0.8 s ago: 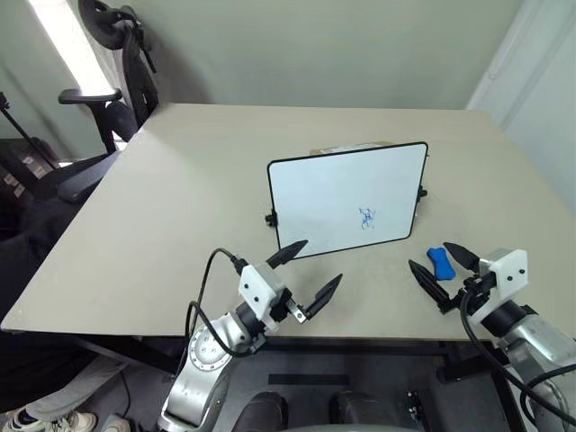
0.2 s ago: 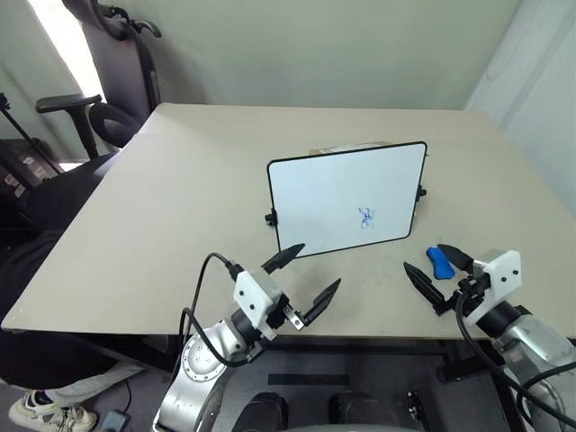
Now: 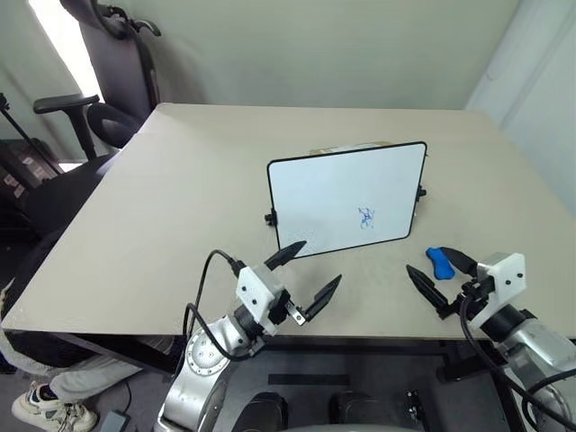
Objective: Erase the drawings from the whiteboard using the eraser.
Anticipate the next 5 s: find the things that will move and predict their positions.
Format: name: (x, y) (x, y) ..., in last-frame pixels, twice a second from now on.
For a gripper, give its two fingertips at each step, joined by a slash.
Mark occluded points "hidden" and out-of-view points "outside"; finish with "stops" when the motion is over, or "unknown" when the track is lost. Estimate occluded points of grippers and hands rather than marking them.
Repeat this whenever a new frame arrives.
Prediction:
blue bone-shaped eraser: (441, 264) (441, 264) (441, 264) (443, 263) (444, 263) (440, 263) (442, 262) (445, 261) (400, 219) (379, 214) (361, 218)
left gripper: (307, 241)/(342, 274) (296, 239)/(330, 267) (296, 243)/(329, 270) (295, 247)/(328, 274) (295, 251)/(329, 279) (296, 253)/(330, 281) (299, 252)/(332, 279) (301, 251)/(335, 279) (302, 249)/(336, 276) (299, 251)/(333, 278) (297, 251)/(331, 278)
right gripper: (406, 265)/(439, 247) (415, 262)/(447, 248) (413, 258)/(443, 247) (413, 258)/(439, 247) (420, 260)/(440, 249) (428, 256)/(445, 252) (434, 260)/(447, 256) (438, 260)/(450, 257) (394, 219)/(405, 214) (374, 214)/(384, 210) (356, 218)/(366, 214)

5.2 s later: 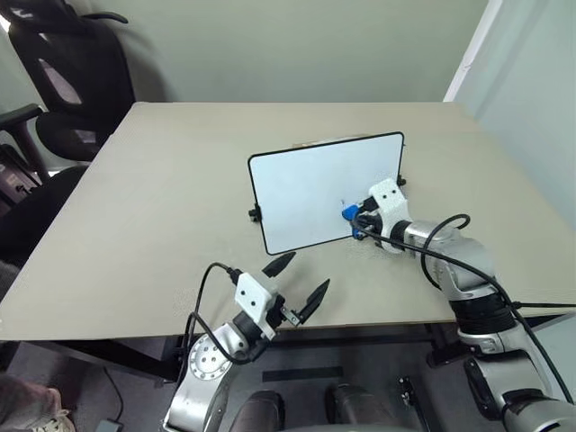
blue bone-shaped eraser: (355, 222) (357, 233) (361, 203) (355, 229) (349, 202) (343, 221) (361, 219) (392, 207) (427, 244) (438, 263) (445, 265)
right gripper: (349, 222)/(360, 218) (352, 233)/(363, 228) (356, 203)/(366, 198) (349, 229)/(360, 224) (345, 202)/(355, 198) (338, 222)/(348, 216) (355, 220)/(366, 215) (386, 207)/(397, 203) (421, 243)/(432, 239) (425, 257)/(445, 254) (424, 262)/(455, 251)

